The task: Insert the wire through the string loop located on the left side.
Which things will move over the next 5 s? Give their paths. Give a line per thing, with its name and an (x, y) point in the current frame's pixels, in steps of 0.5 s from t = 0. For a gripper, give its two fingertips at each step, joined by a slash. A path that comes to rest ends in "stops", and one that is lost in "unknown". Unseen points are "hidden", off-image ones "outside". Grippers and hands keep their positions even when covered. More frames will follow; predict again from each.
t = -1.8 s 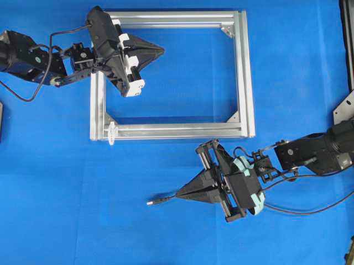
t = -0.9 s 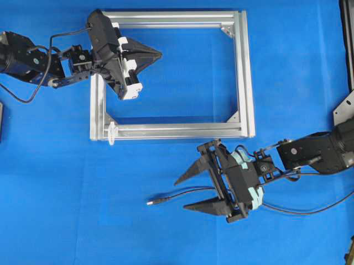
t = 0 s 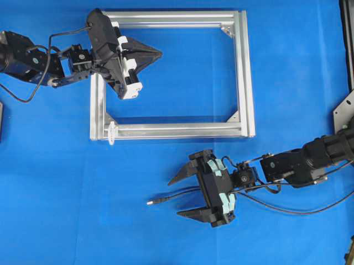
black wire with plug: (252, 201) (252, 201) (252, 200) (251, 196) (251, 192) (251, 192) (251, 192) (250, 182) (250, 171) (249, 159) (242, 157)
robot's right gripper: (179, 219)/(170, 185) (175, 205)/(173, 197) (174, 201)/(174, 201) (175, 198)/(175, 198) (177, 196)/(176, 195) (177, 196)/(176, 195) (177, 196)/(176, 195) (177, 196)/(176, 195) (172, 160)/(172, 160) (173, 135)/(173, 135) (159, 134)/(159, 133)

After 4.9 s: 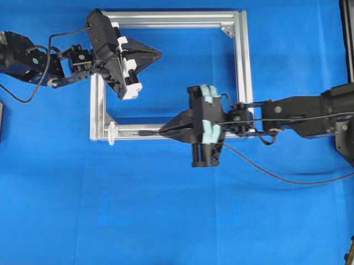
black wire with plug: (243, 156) (236, 159) (232, 161) (232, 161) (232, 161) (230, 161) (221, 161) stops
robot's left gripper: (161, 54)/(162, 56) (161, 53)/(161, 55) (160, 53)/(161, 55) (160, 53)/(161, 55) (160, 53)/(161, 55) (160, 53)/(161, 55) (160, 53)/(161, 55) (160, 53)/(161, 55) (150, 54)/(151, 56) (97, 61)/(98, 63) (78, 67)/(79, 70)
robot's right gripper: (162, 134)/(162, 133) (139, 132)/(139, 131) (138, 132)/(138, 131) (138, 132)/(138, 131) (138, 132)/(138, 131) (137, 132)/(137, 131) (117, 133)/(117, 132) (113, 133)/(113, 133) stops

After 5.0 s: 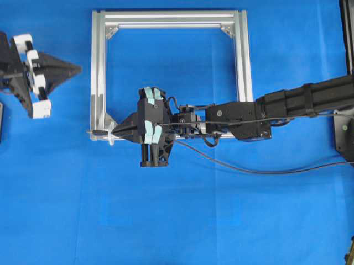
black wire with plug: (219, 161) (219, 161) (219, 161) (219, 161) (219, 161) (219, 161) (219, 161) (219, 161) (218, 161) (210, 164) (203, 167)
robot's left gripper: (78, 68)/(79, 70) (81, 117)/(80, 119) (81, 118)/(80, 123) (86, 105)/(82, 143) (99, 116)/(96, 151) (101, 116)/(98, 151) (101, 120)/(98, 147) (100, 131)/(99, 137) (99, 132)/(99, 137) (97, 132)/(96, 137) (69, 132)/(68, 137)
robot's right gripper: (113, 133)/(113, 133) (113, 133)/(113, 133) (113, 134)/(113, 133) (113, 133)/(113, 133) (113, 133)/(113, 133) (113, 134)/(113, 133) (113, 133)/(113, 133) (113, 134)/(113, 133) (113, 144)/(115, 123) (113, 152)/(116, 116) (113, 153)/(116, 117)

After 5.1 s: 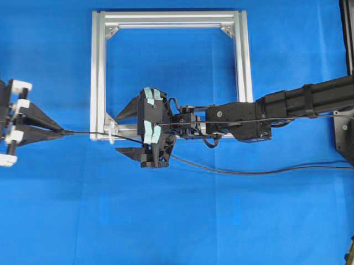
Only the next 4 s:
black wire with plug: (201, 167) (189, 168) (187, 166) (188, 167) (190, 166) stops
robot's left gripper: (62, 131)/(61, 136) (33, 123)/(31, 129) (25, 119)/(24, 125) (27, 120)/(25, 126) (32, 105)/(22, 143) stops
robot's right gripper: (113, 153)/(116, 117) (113, 153)/(116, 117) (113, 153)/(116, 117) (113, 153)/(116, 117) (113, 153)/(116, 117) (110, 149)/(114, 112) (109, 139)/(113, 97) stops

